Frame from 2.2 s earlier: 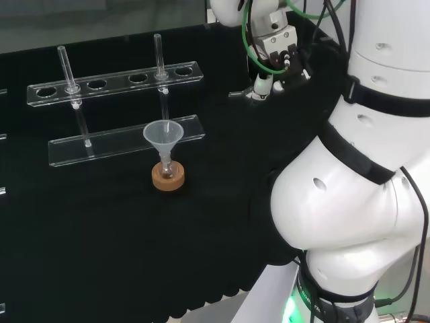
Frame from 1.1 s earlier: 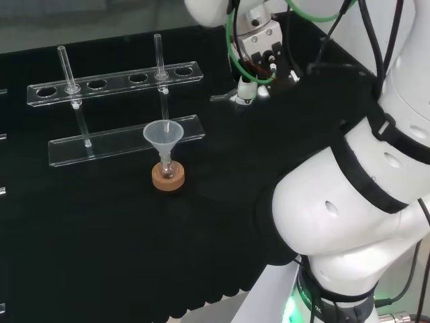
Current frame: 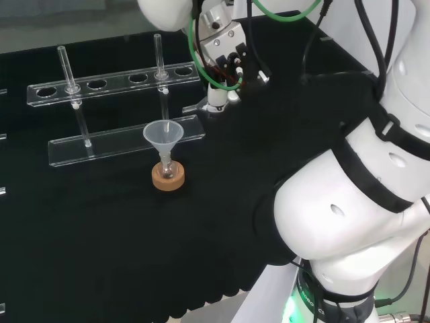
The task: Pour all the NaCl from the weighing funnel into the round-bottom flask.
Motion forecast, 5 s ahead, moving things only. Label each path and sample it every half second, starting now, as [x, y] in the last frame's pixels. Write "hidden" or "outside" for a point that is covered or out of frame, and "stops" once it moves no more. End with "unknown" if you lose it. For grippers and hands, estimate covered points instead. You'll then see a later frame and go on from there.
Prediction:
clear glass weighing funnel: [204, 104] [197, 111] [190, 116] [187, 118] [185, 118] [185, 117] [175, 108] [175, 102] [184, 111] [185, 115] [183, 118]
robot's hand: [220, 115] [213, 120] [208, 124] [203, 125] [203, 123] [203, 121] [193, 113] [190, 100] [207, 113] [200, 116] [201, 112]

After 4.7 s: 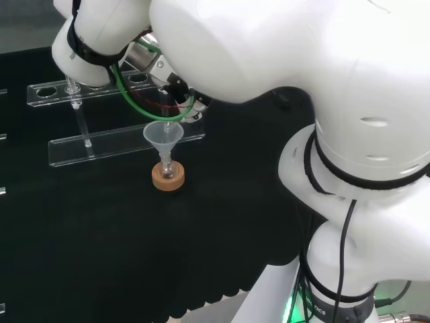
robot's hand: [200, 115] [201, 110] [200, 107] [198, 104] [197, 101] [195, 99] [194, 95] [189, 94] [192, 94] stops

